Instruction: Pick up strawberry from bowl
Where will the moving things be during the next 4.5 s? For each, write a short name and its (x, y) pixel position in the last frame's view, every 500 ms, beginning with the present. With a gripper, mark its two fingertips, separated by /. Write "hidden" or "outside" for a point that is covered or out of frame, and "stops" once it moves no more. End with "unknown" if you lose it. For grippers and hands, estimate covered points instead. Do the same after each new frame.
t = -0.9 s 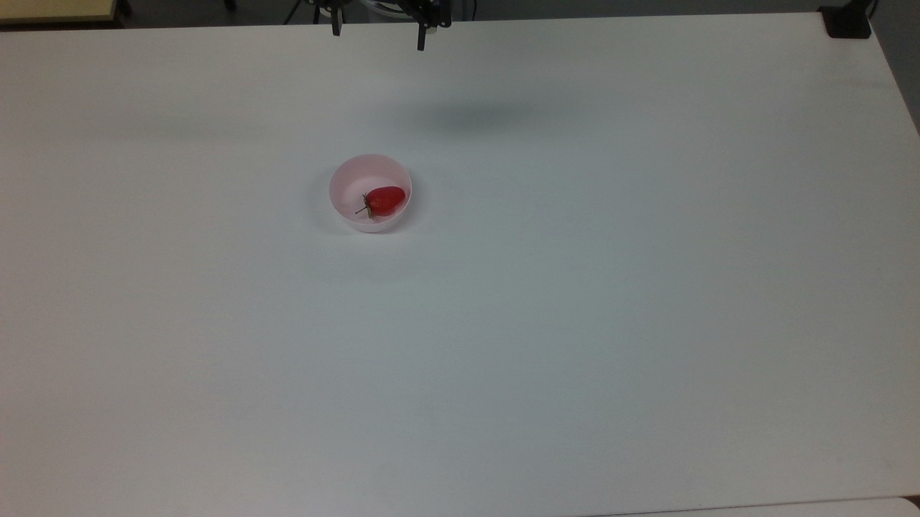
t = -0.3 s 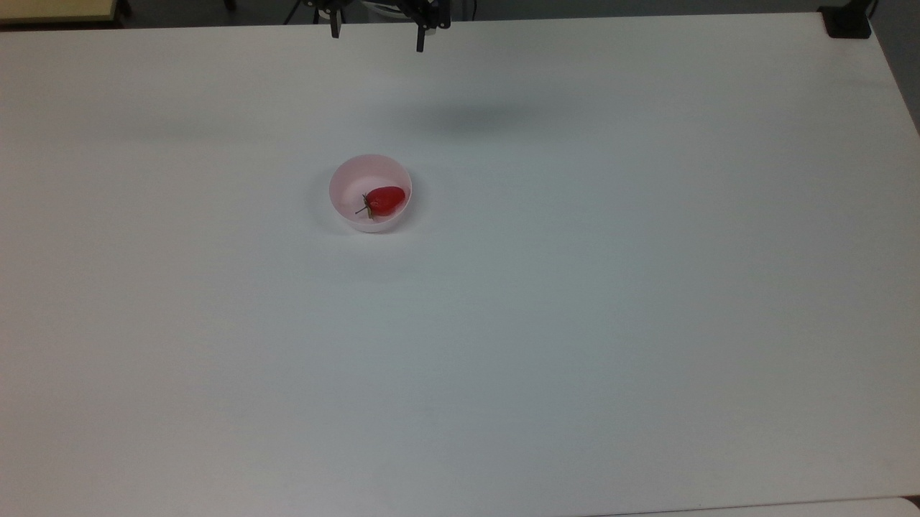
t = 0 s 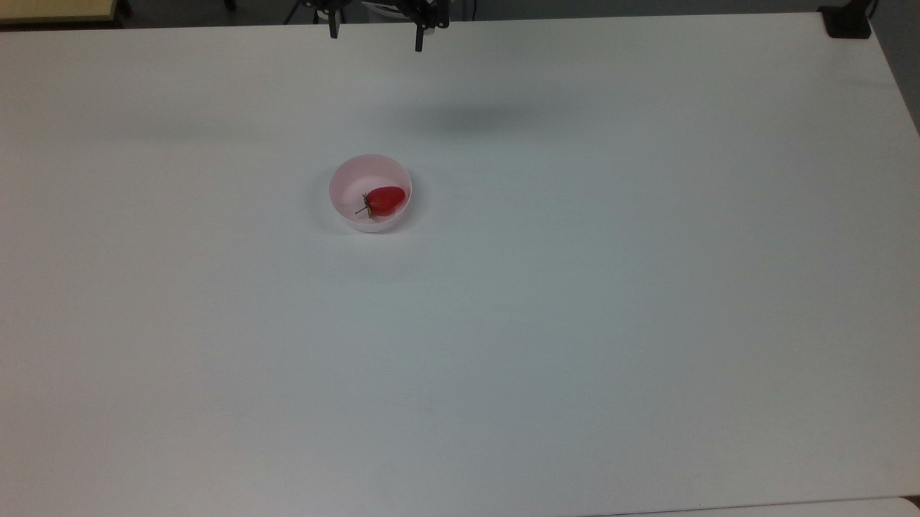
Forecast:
red strawberry: (382, 201) (382, 201) (382, 201) (382, 201) (382, 202) (376, 201) (352, 185) (294, 212) (252, 256) (246, 264)
gripper: (339, 34)/(414, 46) (312, 49)/(386, 60) (312, 130)/(372, 139) (333, 177)/(381, 187) (356, 194)/(394, 203) (364, 200)/(391, 207) (347, 177)/(376, 184) (277, 217)/(307, 224) (241, 256)/(271, 265) (220, 246)/(276, 263)

